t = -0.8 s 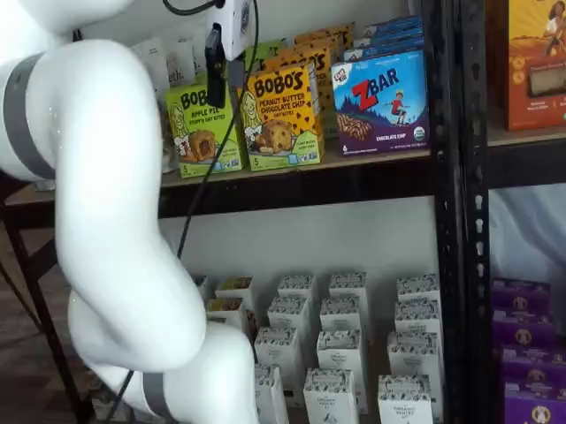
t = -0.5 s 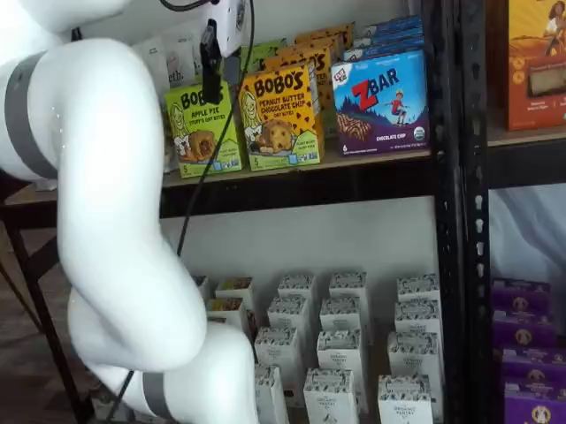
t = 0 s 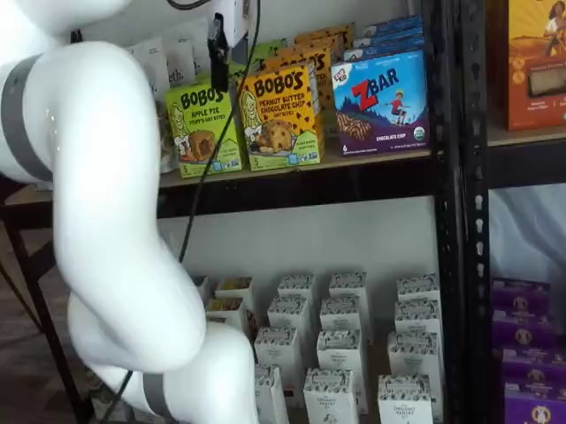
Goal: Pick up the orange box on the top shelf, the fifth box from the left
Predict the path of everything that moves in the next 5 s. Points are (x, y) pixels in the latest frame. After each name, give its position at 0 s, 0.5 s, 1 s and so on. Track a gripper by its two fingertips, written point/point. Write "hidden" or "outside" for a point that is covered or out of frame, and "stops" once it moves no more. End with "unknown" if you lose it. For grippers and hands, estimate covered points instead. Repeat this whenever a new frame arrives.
gripper: (222, 87)/(239, 62) (245, 74)/(260, 49) (264, 80)/(277, 52) (275, 90)/(286, 64) (276, 95)/(287, 72) (280, 99)/(290, 79) (281, 103)/(292, 84) (281, 104)/(291, 86) stops

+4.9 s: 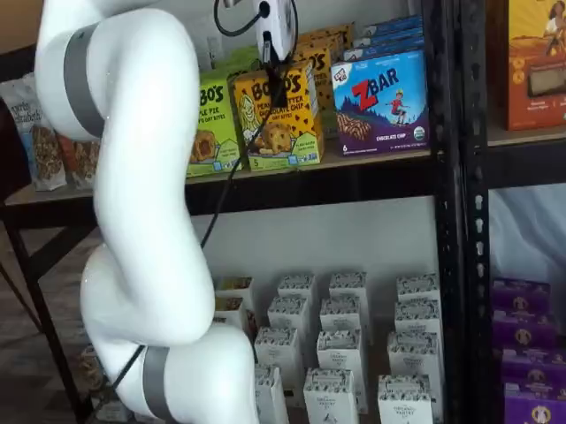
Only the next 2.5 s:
orange Bobo's peanut butter chocolate chip box: (279, 117) (277, 117) (277, 116) (271, 114) (253, 115) (238, 121)
gripper: (282, 101)/(288, 88) (281, 100)/(286, 91) (282, 99)/(285, 94) (279, 96)/(282, 91) (256, 94)/(259, 88) (235, 109)/(239, 103)

